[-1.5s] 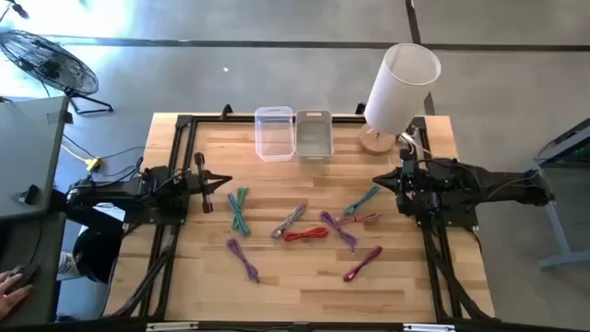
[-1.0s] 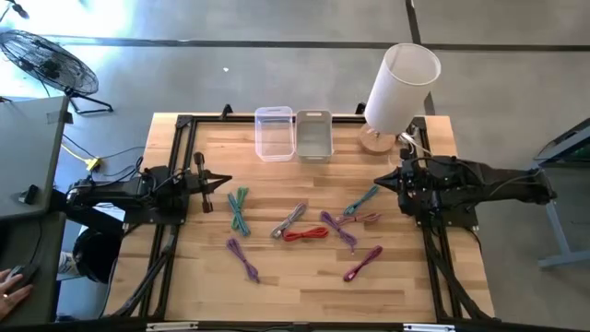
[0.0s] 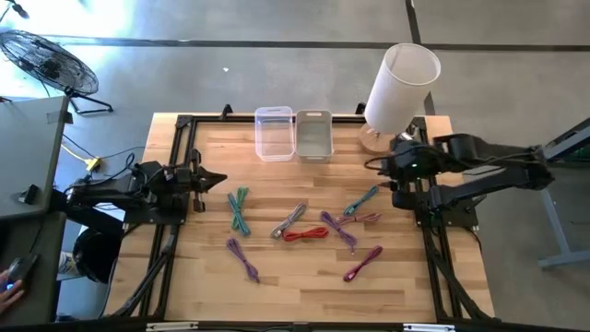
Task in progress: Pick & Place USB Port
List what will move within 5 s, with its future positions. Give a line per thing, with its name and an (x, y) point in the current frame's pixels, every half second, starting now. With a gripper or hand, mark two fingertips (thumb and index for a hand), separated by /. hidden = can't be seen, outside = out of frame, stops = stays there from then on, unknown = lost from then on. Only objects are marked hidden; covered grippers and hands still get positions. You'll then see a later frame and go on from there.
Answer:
teal coiled USB cable: (361, 200) (361, 200) (361, 200) hidden hidden hidden hidden (301, 172) (278, 173) stops
black computer mouse: (20, 272) (21, 273) (22, 273) (22, 273) (23, 275) (23, 277) (23, 277) (23, 277) (23, 277) (15, 282) (6, 290)
hand on the left: (8, 272)/(21, 282) (11, 267)/(27, 276) (13, 261)/(33, 269) (14, 261)/(33, 269) outside outside outside outside outside outside outside
robot's left gripper: (227, 178)/(227, 178) (222, 172)/(222, 173) (224, 176)/(224, 177) (224, 179)/(224, 180) (224, 176)/(224, 177) (224, 176)/(224, 177) (221, 171)/(221, 172) (222, 165)/(222, 177) (243, 160)/(243, 175) (262, 167)/(260, 182) (272, 170)/(269, 185)
robot's right gripper: (377, 186)/(377, 177) (372, 201)/(368, 192) (366, 203)/(362, 195) (369, 205)/(364, 197) (362, 203)/(357, 196) (362, 203)/(360, 200) (357, 196)/(357, 195) (313, 178)/(313, 177) (282, 177)/(282, 176) (277, 176)/(277, 175) (277, 177)/(277, 175)

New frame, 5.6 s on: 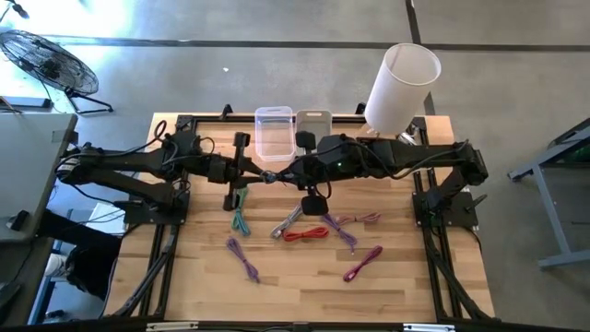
teal coiled USB cable: (274, 176) (267, 168) (256, 140) (263, 141) (270, 142) (273, 143) stops
robot's left gripper: (272, 180)/(272, 181) (267, 169)/(267, 169) (260, 143)/(260, 143) (265, 146)/(265, 146) (269, 143)/(269, 143) (272, 134)/(269, 135) (265, 116)/(263, 118) (270, 117)/(268, 120) (252, 147)/(249, 151) (245, 193)/(241, 197) (251, 197)/(248, 201)
robot's right gripper: (278, 178)/(278, 175) (292, 172)/(292, 163) (304, 175)/(304, 163) (306, 176)/(307, 164) (306, 175)/(307, 164) (306, 176)/(307, 164) (307, 176)/(309, 164) (349, 171)/(351, 158) (377, 188)/(377, 173) (380, 209)/(379, 195) (373, 221)/(370, 209)

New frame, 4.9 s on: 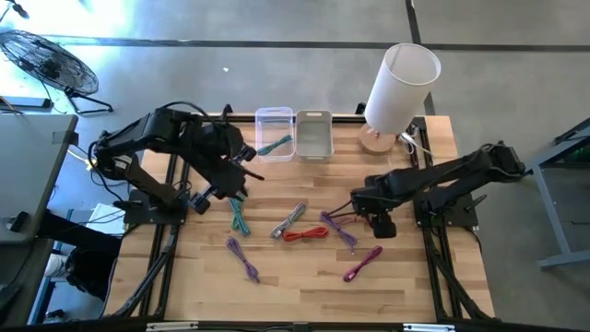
pink coiled USB cable: (359, 219) (359, 219) (359, 219) (359, 219) (355, 213) (332, 193) (323, 158) (314, 123) (313, 118) hidden (312, 142)
robot's left gripper: (247, 197)/(244, 201) (257, 192)/(254, 196) (258, 190)/(255, 194) (258, 190)/(255, 194) (254, 177)/(253, 181) (233, 172)/(231, 176) (207, 133)/(207, 138) (194, 116)/(195, 122) (193, 110)/(194, 115) (193, 111)/(194, 116) (198, 124)/(198, 129)
robot's right gripper: (373, 220)/(371, 207) (371, 225)/(369, 213) (368, 224)/(366, 212) (370, 224)/(369, 215) (370, 217)/(370, 216) (346, 195)/(346, 193) (338, 143)/(339, 142) (323, 135)/(324, 134) (321, 135)/(322, 135) (318, 139)/(324, 136) (307, 144)/(314, 138)

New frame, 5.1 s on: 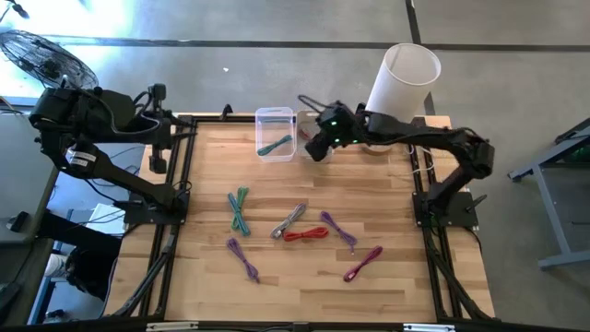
robot's left gripper: (199, 129)/(199, 134) (207, 146)/(206, 151) (238, 157)/(236, 162) (246, 167)/(244, 171) (234, 186)/(232, 190) (233, 189)/(231, 194) (234, 188)/(231, 193) (233, 189)/(231, 193) (233, 190)/(231, 195) (246, 199)/(243, 203) (236, 218)/(236, 219)
robot's right gripper: (309, 143)/(315, 137) (351, 165)/(354, 159) (385, 209)/(384, 205) (386, 232)/(386, 232) (364, 249)/(362, 245) (371, 266)/(365, 256) (369, 269)/(363, 261) (362, 273)/(357, 265) (365, 274)/(361, 267) (363, 265)/(363, 264) (364, 246)/(364, 245)

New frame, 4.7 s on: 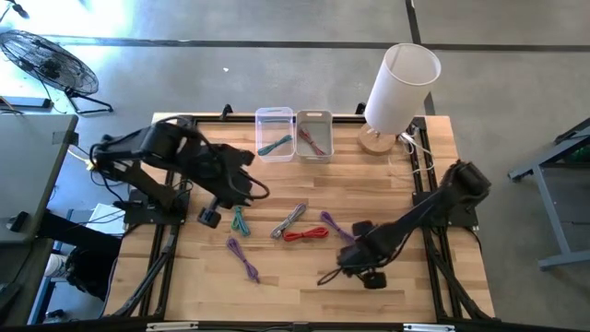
magenta coiled USB cable: hidden hidden hidden (347, 195) (334, 190) (322, 185) (313, 178) (305, 171) (302, 167) stops
robot's left gripper: (252, 203)/(250, 208) (231, 198)/(231, 198) (216, 137)/(216, 137) (237, 159)/(237, 159) (253, 154)/(253, 156) (263, 152)/(260, 166) (281, 154)/(276, 169) (297, 160)/(292, 175) (302, 160)/(297, 175) (301, 165)/(299, 171) (300, 170)/(299, 172)
robot's right gripper: (367, 256)/(367, 255) (367, 243)/(367, 243) (361, 217)/(361, 216) (345, 195)/(344, 195) (331, 186)/(331, 185) (319, 187)/(319, 186) (303, 180)/(302, 180) (301, 173)/(301, 172) (301, 166)/(301, 165) (296, 169)/(296, 169) (296, 169)/(296, 169)

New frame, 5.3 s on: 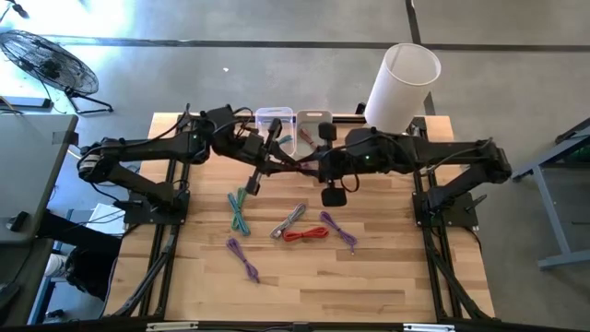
magenta coiled USB cable: (298, 167) (277, 144) (260, 123) hidden hidden hidden hidden hidden hidden (272, 142) (272, 142)
robot's left gripper: (300, 169)/(300, 171) (289, 146)/(288, 148) (270, 118)/(269, 120) (274, 133)/(272, 134) (274, 140)/(273, 141) (273, 143)/(272, 143) (273, 139)/(270, 141) (273, 127)/(271, 130) (275, 132)/(272, 136) (235, 148)/(232, 154) (217, 171)/(217, 175)
robot's right gripper: (296, 169)/(296, 163) (313, 167)/(314, 153) (335, 168)/(336, 155) (338, 165)/(340, 152) (338, 163)/(340, 151) (338, 161)/(340, 149) (339, 162)/(341, 150) (339, 165)/(341, 153) (342, 176)/(341, 163) (358, 183)/(356, 170) (363, 187)/(361, 174)

